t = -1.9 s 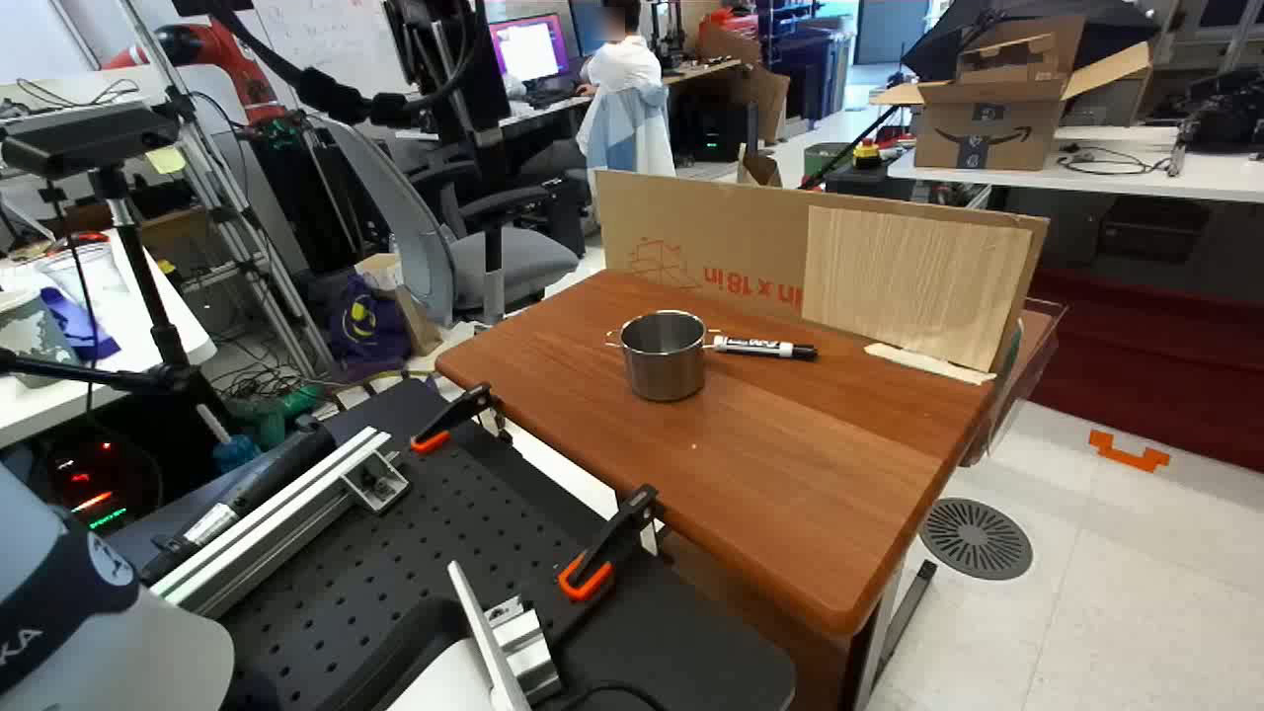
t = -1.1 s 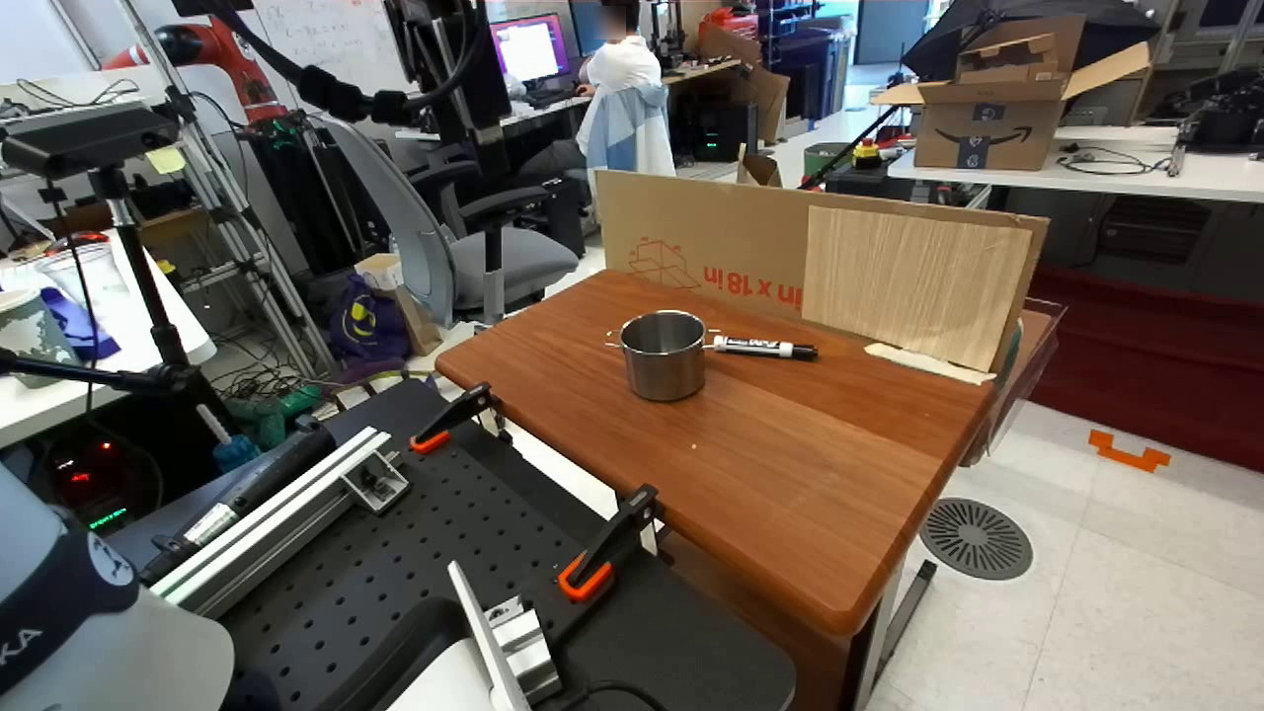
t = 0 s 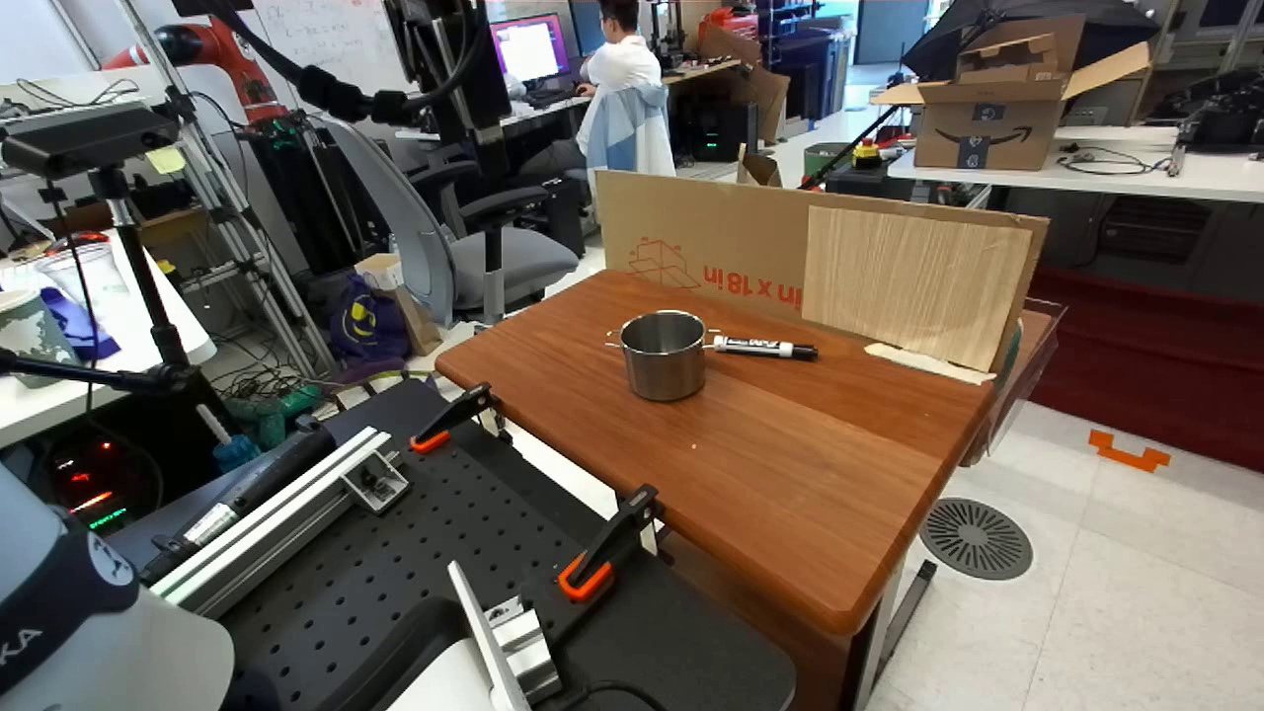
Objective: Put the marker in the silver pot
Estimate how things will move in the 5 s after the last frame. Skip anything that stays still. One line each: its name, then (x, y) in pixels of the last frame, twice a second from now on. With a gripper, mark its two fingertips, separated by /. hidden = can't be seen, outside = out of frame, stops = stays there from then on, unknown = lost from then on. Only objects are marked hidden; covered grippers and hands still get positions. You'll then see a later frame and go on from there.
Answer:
black and white marker: (764, 348) (764, 348) (764, 348) (764, 348) (764, 348) (764, 348) (764, 348) (764, 348) (764, 344) (764, 336) (761, 315)
gripper: (495, 172)/(457, 141) (498, 194)/(460, 161) (582, 225)/(544, 184) (705, 294)/(668, 239) (774, 315)/(744, 260) (815, 341)/(796, 285) (804, 353)/(799, 299) (794, 369)/(796, 320) (796, 359)/(796, 339) (798, 348)/(798, 337) (794, 313)/(793, 304)

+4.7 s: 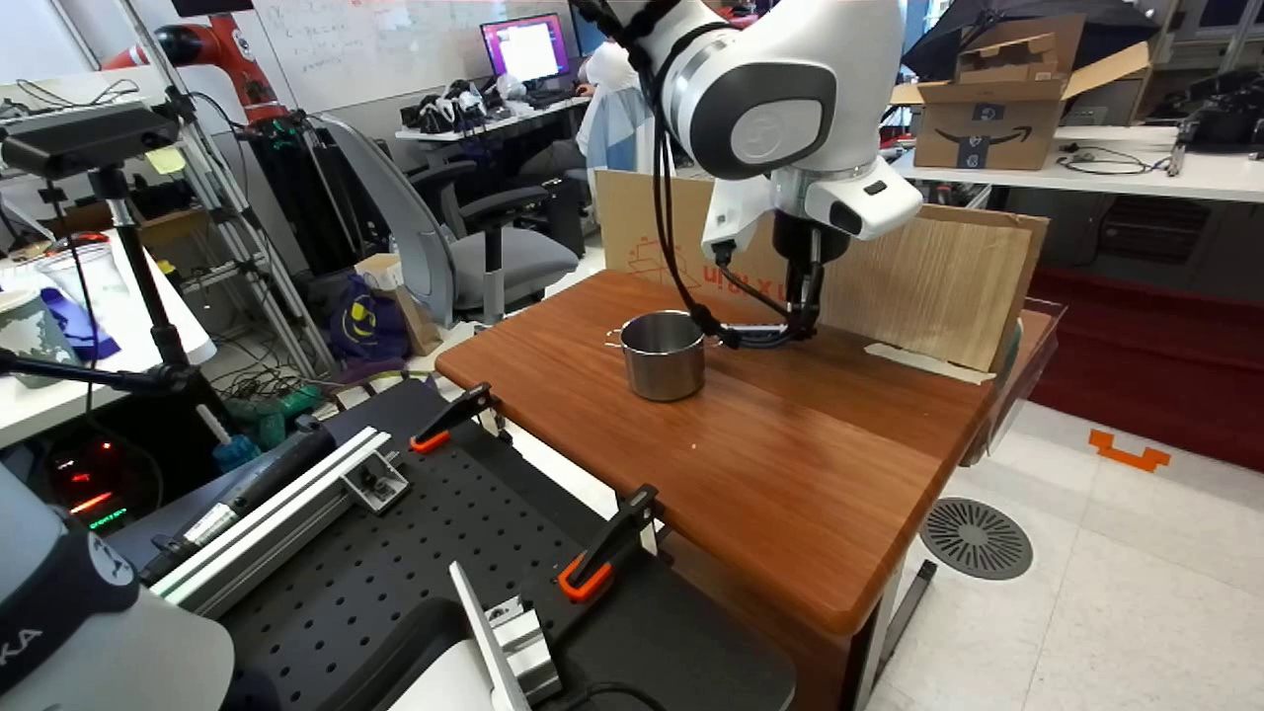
black and white marker: (764, 334) (759, 305) (751, 278) (726, 264) (691, 282) (678, 300) (668, 316) (672, 319) (674, 327) (676, 334) (677, 340)
gripper: (795, 340)/(795, 329) (796, 299)/(794, 290) (784, 269)/(780, 261) (761, 246)/(756, 240) (721, 262)/(716, 257) (711, 282)/(705, 277) (700, 296)/(695, 291) (707, 299)/(702, 295) (718, 305)/(712, 300) (721, 318)/(715, 313) (727, 327)/(706, 309)

